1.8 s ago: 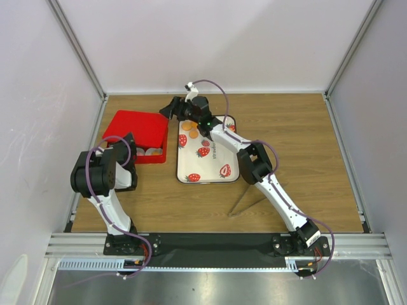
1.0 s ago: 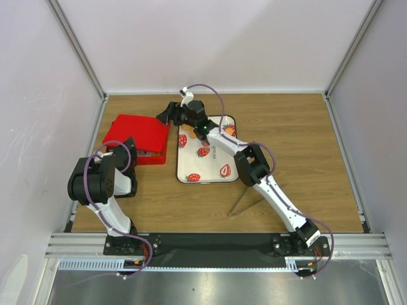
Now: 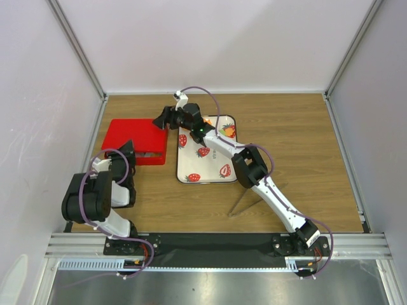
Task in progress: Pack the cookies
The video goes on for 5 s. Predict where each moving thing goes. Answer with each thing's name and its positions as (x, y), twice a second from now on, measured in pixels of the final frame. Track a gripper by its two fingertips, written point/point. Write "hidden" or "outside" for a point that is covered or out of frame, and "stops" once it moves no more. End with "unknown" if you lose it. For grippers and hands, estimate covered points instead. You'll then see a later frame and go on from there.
robot's left gripper: (131, 145)/(130, 140) (132, 145)/(131, 140) (132, 151)/(131, 142) (131, 161)/(131, 148) (116, 160)/(120, 144) (95, 150)/(104, 133) (94, 148)/(106, 133) (95, 147)/(108, 134) (95, 145)/(108, 132) (97, 142)/(111, 130) (99, 140)/(113, 128)
robot's right gripper: (153, 123)/(164, 120) (154, 124)/(165, 122) (155, 125)/(165, 123) (155, 126)/(166, 124) (155, 127)/(166, 124) (156, 127)/(167, 125) (156, 127)/(167, 125) (154, 129)/(167, 127) (153, 130)/(166, 127) (158, 124)/(170, 122) (165, 119)/(178, 119)

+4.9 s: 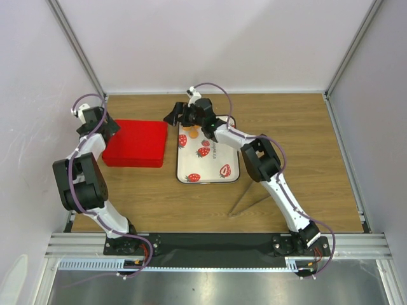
robot's left gripper: (99, 140)/(113, 129) (102, 138)/(116, 127) (103, 136)/(117, 125) (104, 136)/(118, 126) (104, 136)/(118, 125) (104, 135)/(119, 125) (102, 137)/(116, 127) (100, 142)/(113, 130) (106, 141)/(118, 129) stops
robot's right gripper: (165, 120)/(177, 120) (169, 123)/(175, 124) (165, 126)/(170, 126) (166, 128)/(170, 128) (165, 127)/(168, 128) stops

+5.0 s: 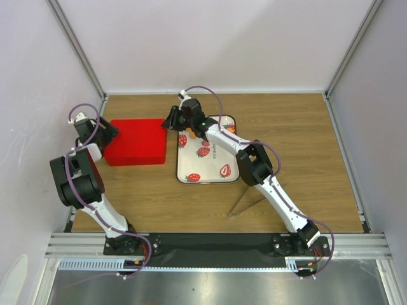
red tin lid: (136, 139) (139, 139) (140, 139) (143, 139) (144, 139) (145, 139) (145, 139) (145, 139) (145, 140) stops
red cookie tin: (137, 145) (139, 144) (141, 145) (144, 144) (145, 144) stops
robot's left gripper: (109, 139)/(118, 129) (111, 140)/(119, 131) (112, 142)/(120, 132) (115, 142)/(123, 132) (117, 143)/(125, 133) (117, 143)/(125, 133) (117, 143)/(125, 133) (118, 143)/(125, 133) (117, 146)/(122, 137) (116, 150)/(120, 142) (114, 149)/(118, 142)
robot's right gripper: (162, 126)/(166, 127) (162, 127)/(167, 127) (162, 126)/(167, 126) (162, 126)/(171, 126) (165, 124)/(174, 125) (168, 125)/(173, 125) (168, 125)/(172, 125) (167, 126)/(172, 125) (166, 127)/(172, 127) stops

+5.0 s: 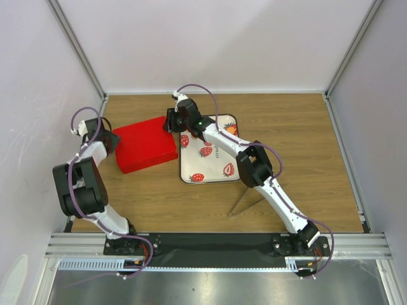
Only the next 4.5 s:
red tin lid: (144, 142) (141, 142) (137, 147) stops
red cookie tin: (146, 147) (141, 147) (137, 152) stops
robot's left gripper: (114, 148)/(118, 141) (111, 140)/(115, 136) (108, 139)/(115, 134) (107, 139)/(115, 134) (107, 139)/(115, 134) (108, 139)/(120, 131) (97, 143)/(108, 132) (108, 169)/(116, 158) (105, 167)/(113, 156) (128, 144)/(141, 137)
robot's right gripper: (164, 129)/(170, 128) (163, 134)/(169, 133) (158, 145)/(166, 144) (165, 139)/(173, 138) (163, 132)/(170, 132) (165, 132)/(171, 132) (167, 129)/(175, 129) (168, 129)/(175, 128) (166, 125)/(174, 125) (192, 126)/(210, 124)

